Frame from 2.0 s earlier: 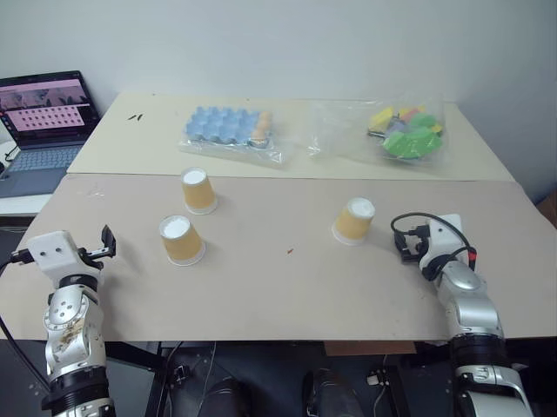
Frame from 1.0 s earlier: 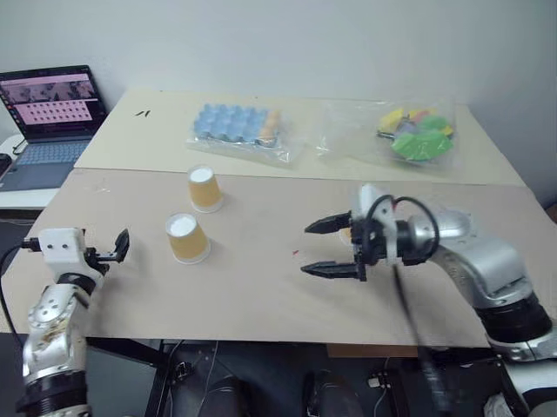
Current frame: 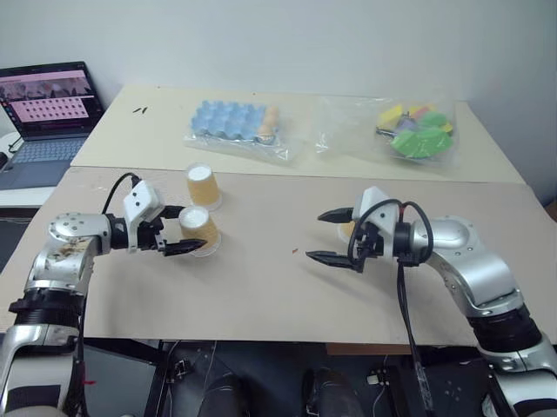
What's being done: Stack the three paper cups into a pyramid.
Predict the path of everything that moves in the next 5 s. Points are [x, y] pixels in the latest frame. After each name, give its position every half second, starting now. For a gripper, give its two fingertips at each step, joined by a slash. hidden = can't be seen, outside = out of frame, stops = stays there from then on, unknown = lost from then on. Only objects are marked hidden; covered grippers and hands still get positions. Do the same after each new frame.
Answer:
tan paper cup: [200, 231] [202, 230] [256, 229] [291, 242] [297, 245] stops
tan paper cup: [206, 188] [206, 188] [206, 188] [206, 188] [206, 188] [211, 186] [214, 182] [216, 181] [219, 185] [227, 197] [250, 232]
left gripper: [208, 242]/[191, 208] [211, 232]/[197, 208] [265, 232]/[252, 205] [299, 248]/[291, 215] [277, 197]/[261, 160] [238, 192]/[203, 181] [230, 196]/[194, 187] [235, 182]/[202, 175] [238, 175]/[207, 171] [243, 188]/[219, 179] [268, 235]/[251, 211]
right gripper: [305, 253]/[317, 218] [305, 252]/[319, 216] [307, 245]/[321, 211] [310, 240]/[325, 206] [311, 237]/[326, 205] [305, 236]/[321, 204] [306, 235]/[324, 204] [308, 236]/[327, 205] [309, 236]/[327, 206] [310, 237]/[328, 206] [315, 236]/[334, 205]

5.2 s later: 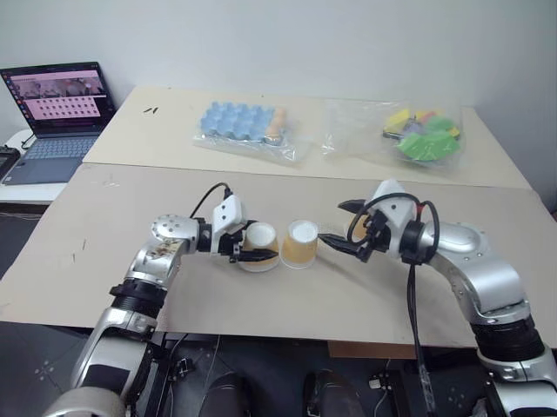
tan paper cup: [365, 222] [365, 222] [365, 222] [363, 221] [358, 219] [352, 215] [351, 203] [326, 195] [291, 201] [292, 213] [292, 214]
left gripper: [278, 254]/[264, 223] [281, 251]/[270, 218] [276, 243]/[267, 207] [270, 234]/[258, 196] [267, 238]/[255, 199] [260, 248]/[248, 208] [256, 252]/[245, 212] [253, 256]/[242, 216] [251, 257]/[240, 218] [251, 257]/[240, 218] [246, 249]/[231, 213]
right gripper: [317, 235]/[337, 205] [320, 236]/[342, 207] [345, 243]/[368, 217] [373, 243]/[398, 222] [353, 221]/[377, 203] [339, 209]/[363, 194] [338, 196]/[362, 181] [314, 191]/[334, 168] [279, 202]/[293, 168] [279, 219]/[292, 181] [312, 108]/[326, 83]

